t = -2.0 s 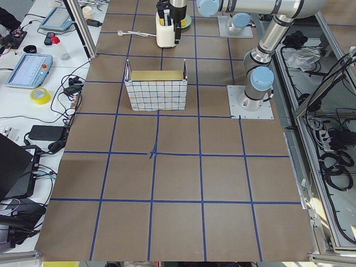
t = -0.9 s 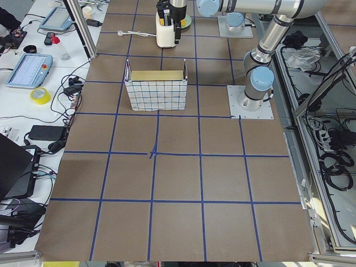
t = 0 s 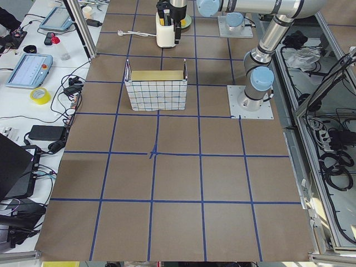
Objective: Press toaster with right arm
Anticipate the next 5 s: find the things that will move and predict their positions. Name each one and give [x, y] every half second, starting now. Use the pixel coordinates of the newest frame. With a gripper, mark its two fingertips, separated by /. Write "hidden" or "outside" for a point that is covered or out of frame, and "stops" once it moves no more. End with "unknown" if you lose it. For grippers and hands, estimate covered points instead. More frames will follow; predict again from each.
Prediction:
left gripper: [165, 16]/[165, 16] [165, 17]/[165, 17] [165, 19]/[165, 19] [165, 20]/[165, 20] [165, 22]/[165, 22] [165, 23]/[165, 23] [165, 21]/[165, 21] [165, 18]/[165, 18] [165, 17]/[165, 17] outside outside

